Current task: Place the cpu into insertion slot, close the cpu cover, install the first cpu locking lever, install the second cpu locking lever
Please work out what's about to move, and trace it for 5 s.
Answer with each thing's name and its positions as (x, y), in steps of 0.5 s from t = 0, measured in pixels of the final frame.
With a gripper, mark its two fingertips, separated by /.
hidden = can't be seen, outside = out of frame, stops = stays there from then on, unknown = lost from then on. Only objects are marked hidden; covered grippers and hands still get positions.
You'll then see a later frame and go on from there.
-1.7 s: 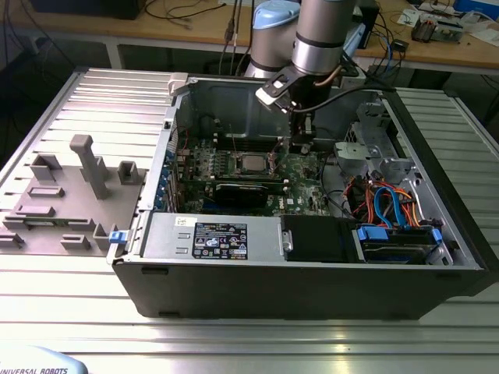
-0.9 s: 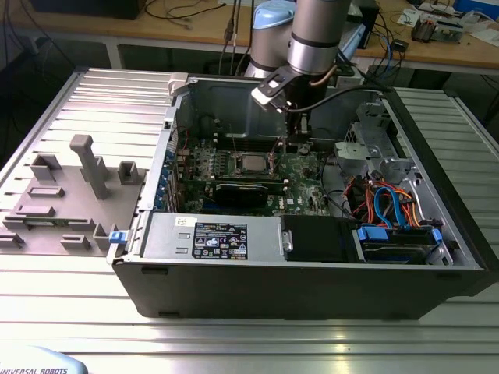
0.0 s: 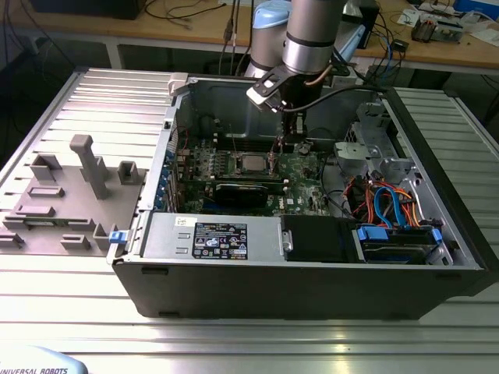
metal cpu cover: (273, 152) (270, 152) (268, 152) (265, 153) (262, 154) (259, 157) (256, 160) stops
gripper: (286, 151)/(286, 151) (284, 151)/(284, 151) (282, 151)/(282, 151) (281, 151)/(280, 151) (279, 151)/(279, 151) (275, 152)/(275, 152) (264, 154)/(264, 154) (255, 156)/(255, 156) (247, 159)/(247, 158) (244, 160)/(244, 160) (244, 162)/(244, 162)

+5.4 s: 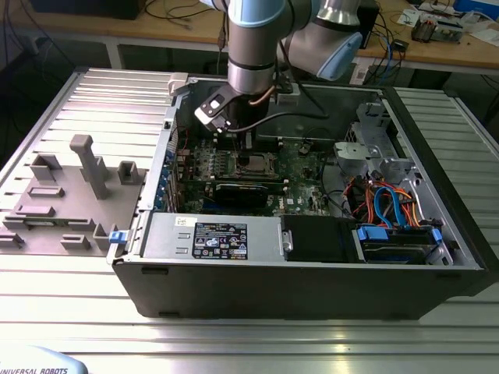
gripper: (243, 163)/(243, 163) (243, 163)/(243, 163) (243, 162)/(243, 161) (247, 162)/(246, 162) (252, 162)/(252, 162) (255, 162)/(255, 162) (255, 162)/(255, 162) (255, 162)/(255, 162) (256, 162)/(256, 161) (256, 156)/(256, 156) (258, 146)/(258, 146)

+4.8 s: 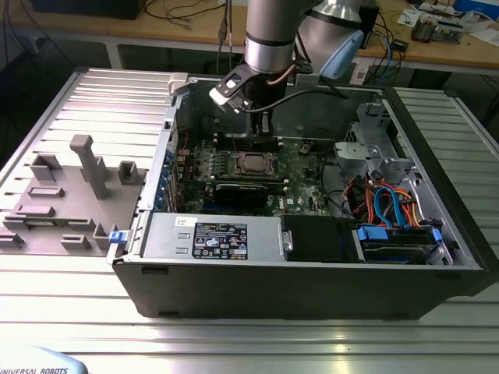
gripper: (257, 151)/(257, 151) (258, 142)/(258, 142) stops

